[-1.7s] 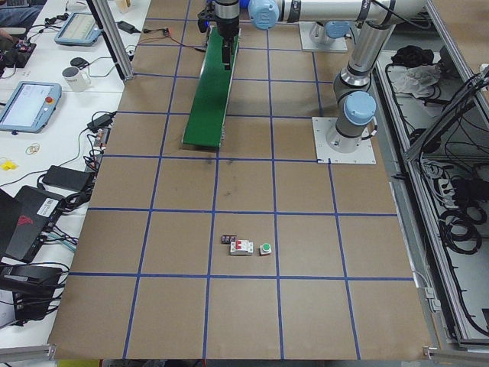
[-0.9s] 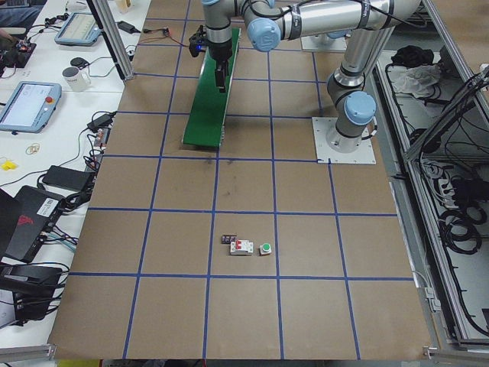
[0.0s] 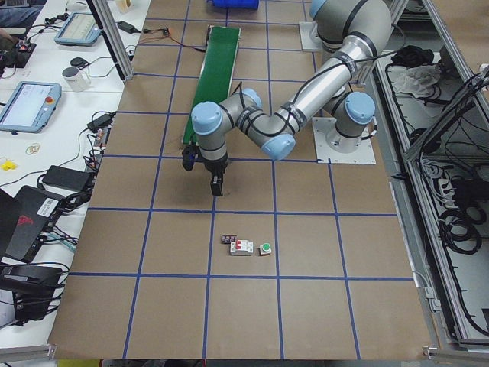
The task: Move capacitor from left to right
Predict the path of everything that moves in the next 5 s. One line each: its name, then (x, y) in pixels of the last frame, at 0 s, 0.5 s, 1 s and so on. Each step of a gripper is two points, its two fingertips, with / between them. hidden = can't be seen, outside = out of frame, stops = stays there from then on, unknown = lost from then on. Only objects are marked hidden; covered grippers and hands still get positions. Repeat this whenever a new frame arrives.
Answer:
small dark capacitor: (228, 239) (228, 239) (228, 239) (228, 239) (228, 239) (228, 239) (229, 239) (229, 238) (230, 238) (230, 237) (227, 229)
robot's left gripper: (220, 193)/(222, 172) (220, 224)/(222, 203) (228, 238)/(229, 217) (229, 240)/(230, 218) (229, 239)/(230, 221) (231, 240)/(232, 223) (230, 244)/(231, 227) (230, 243)/(231, 228) (230, 242)/(231, 230) (230, 241)/(231, 231) (231, 238)/(231, 231)

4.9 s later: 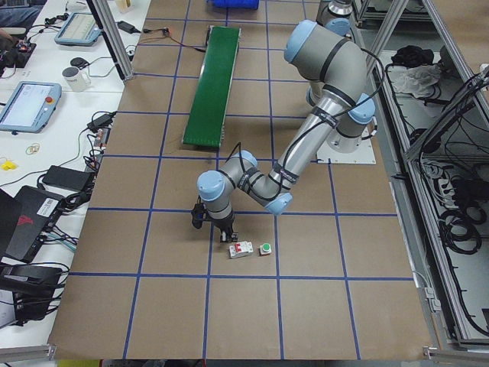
small dark capacitor: (230, 237) (215, 201) (201, 165) (191, 138) (192, 130) (193, 125) (197, 125) (201, 124) (203, 118) (204, 110) (205, 103)
robot's left gripper: (231, 239)/(231, 232) (224, 224)/(225, 217) (201, 174)/(204, 168) (191, 139)/(195, 134) (192, 127)/(194, 122) (194, 131)/(196, 125) (199, 133)/(200, 127) (200, 123)/(202, 108) (207, 94)/(209, 78) (216, 87)/(216, 72) (217, 87)/(217, 72)
robot's right gripper: outside outside outside outside outside outside outside outside (223, 7)/outside (218, 21)/(216, 10) (215, 29)/(214, 18)

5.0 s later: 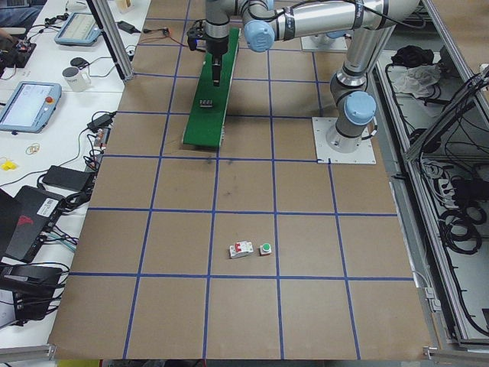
small dark capacitor: (206, 103) (207, 97) (209, 90) (211, 84) (213, 78) (214, 72) (215, 67) (216, 62) hidden hidden hidden
robot's right gripper: (215, 29)/(214, 19) (215, 33)/(215, 24) (209, 35)/(210, 26) (212, 39)/(213, 32) (220, 39)/(221, 32) (222, 40)/(223, 34) (222, 41)/(224, 35) (222, 41)/(223, 35) (219, 41)/(221, 35) stops

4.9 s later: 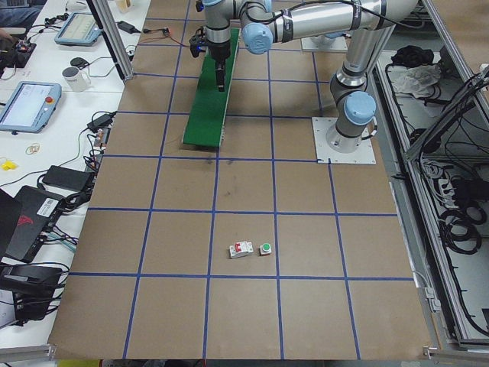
robot's right gripper: (218, 43)/(221, 37) (219, 42)/(221, 34) (220, 41)/(221, 33) (223, 38)/(223, 35) (217, 21)/(217, 16) outside outside outside outside outside outside

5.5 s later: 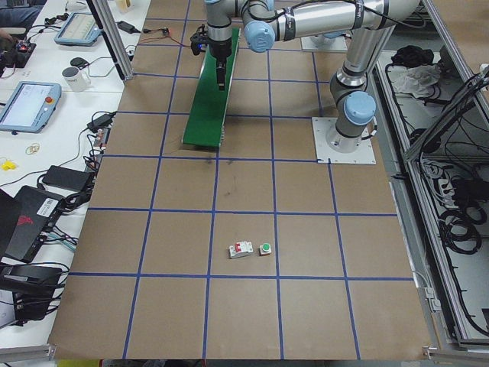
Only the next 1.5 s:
robot's left gripper: (223, 91)/(223, 76) (222, 85)/(224, 71) (223, 80)/(226, 67) (223, 81)/(226, 67)

